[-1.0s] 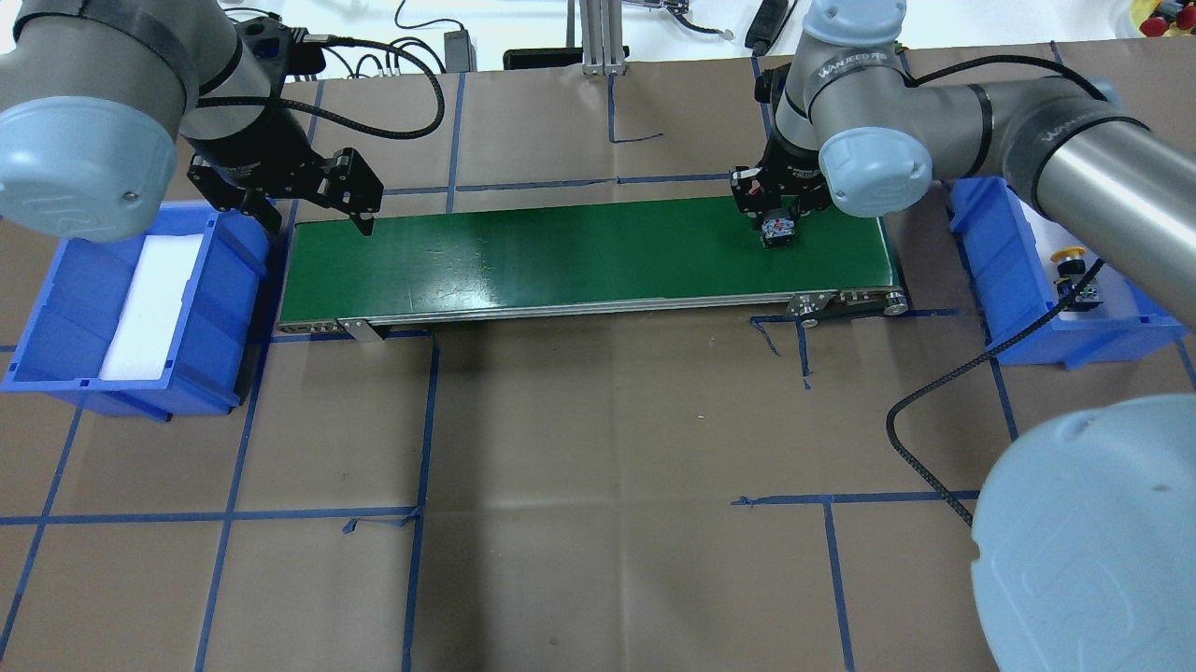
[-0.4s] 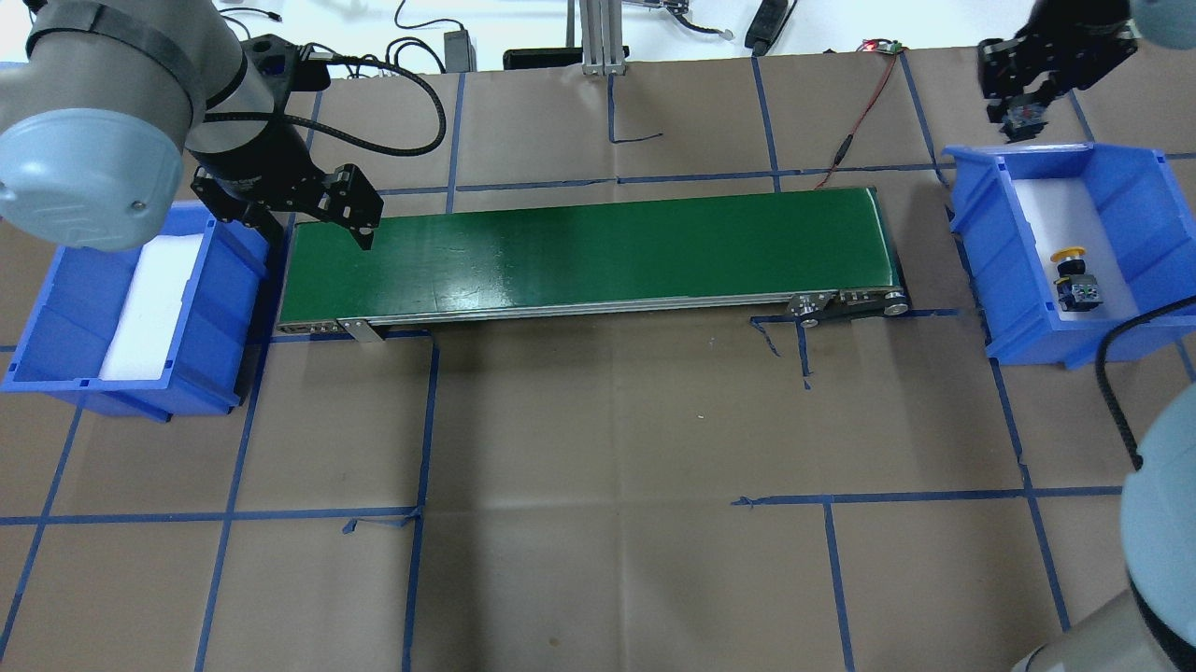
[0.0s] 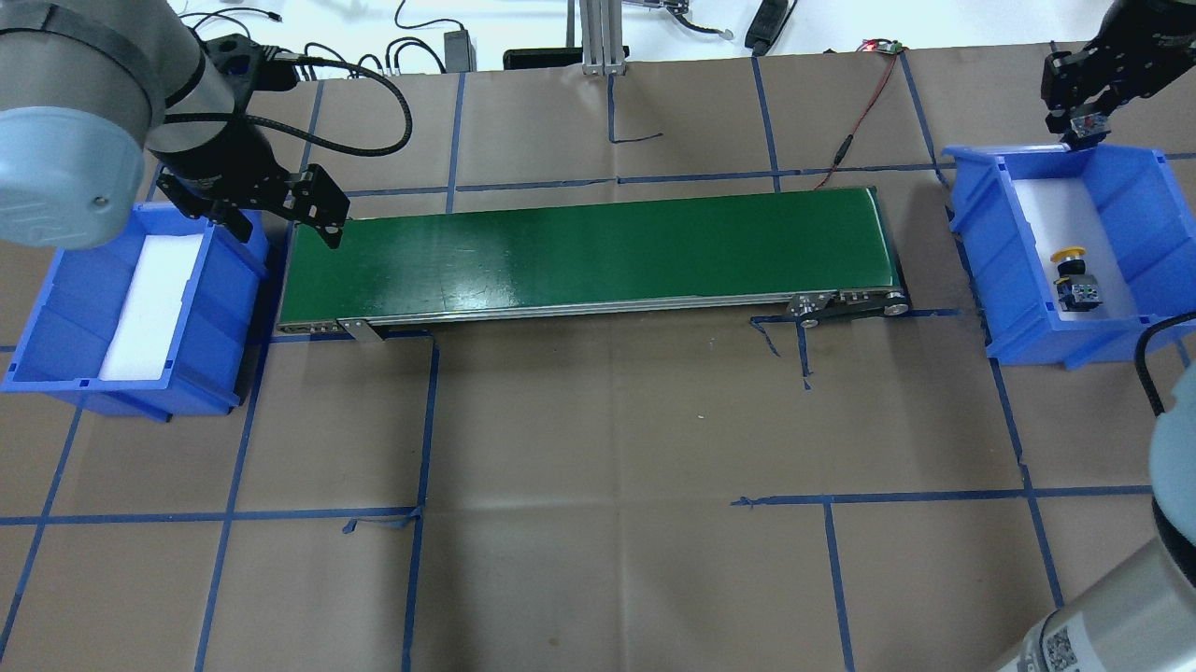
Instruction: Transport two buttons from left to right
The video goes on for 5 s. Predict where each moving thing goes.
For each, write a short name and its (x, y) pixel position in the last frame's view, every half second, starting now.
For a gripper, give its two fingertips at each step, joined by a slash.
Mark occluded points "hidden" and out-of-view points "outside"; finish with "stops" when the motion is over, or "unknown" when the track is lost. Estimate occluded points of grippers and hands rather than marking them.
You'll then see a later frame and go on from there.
red-capped push button: (1086, 125) (1071, 178) (1062, 207) (1053, 211) (1045, 216) stops
robot's left gripper: (242, 234)/(325, 237) (233, 233)/(318, 233) (266, 239)/(353, 232) (288, 244)/(376, 238) (286, 244)/(374, 238) (284, 242)/(373, 237) (283, 242)/(371, 237) stops
robot's right gripper: (1063, 131)/(1098, 126) (1040, 179)/(1073, 175) (1040, 213)/(1071, 210) (1030, 222)/(1060, 219) (1021, 211)/(1082, 205) (1061, 173)/(1139, 164) (1026, 161)/(1122, 156) (856, 196)/(961, 196) (779, 227)/(881, 229) stops

